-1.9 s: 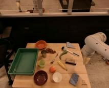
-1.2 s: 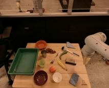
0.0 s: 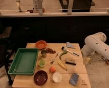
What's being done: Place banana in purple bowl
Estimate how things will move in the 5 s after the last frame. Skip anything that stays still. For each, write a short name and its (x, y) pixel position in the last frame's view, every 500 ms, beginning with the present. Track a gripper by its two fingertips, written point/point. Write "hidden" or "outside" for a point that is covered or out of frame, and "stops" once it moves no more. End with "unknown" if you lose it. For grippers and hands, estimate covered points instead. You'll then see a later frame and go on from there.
robot's right gripper: (84, 64)/(81, 51) (84, 64)/(81, 51) (81, 64)/(82, 53) (77, 65)/(79, 54) (77, 65)/(79, 54) (74, 66)/(77, 56) (68, 68)/(73, 59) (64, 70)/(70, 62) (63, 69)/(70, 62) (62, 70)/(70, 63) (60, 70)/(68, 64)

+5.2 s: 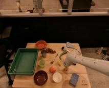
yellow banana: (62, 65) (62, 65) (62, 65) (61, 66) (61, 67) (61, 67) (64, 64) (63, 62) (59, 62) (57, 63) (52, 63)
robot's right gripper: (60, 69)/(68, 63) (59, 69)/(67, 63) (59, 69)/(66, 63) (59, 67)/(63, 64) (61, 67)/(61, 66) (61, 67)/(62, 67) (64, 64)/(64, 63) (63, 61)/(63, 61) (58, 62)/(58, 62) (58, 62)/(58, 62) (54, 63)/(54, 62)

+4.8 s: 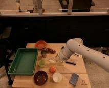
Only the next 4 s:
yellow banana: (56, 63) (47, 64) (43, 67) (39, 71) (37, 75) (37, 76) (37, 76) (38, 77) (38, 78)
robot's right gripper: (57, 62)/(57, 62) (49, 63)/(48, 63) (44, 67)/(44, 66) (40, 71)/(40, 70) (38, 74)/(38, 74) (38, 76)/(38, 75) (38, 78)/(38, 73) (39, 81)/(37, 70) (39, 82)/(37, 70)

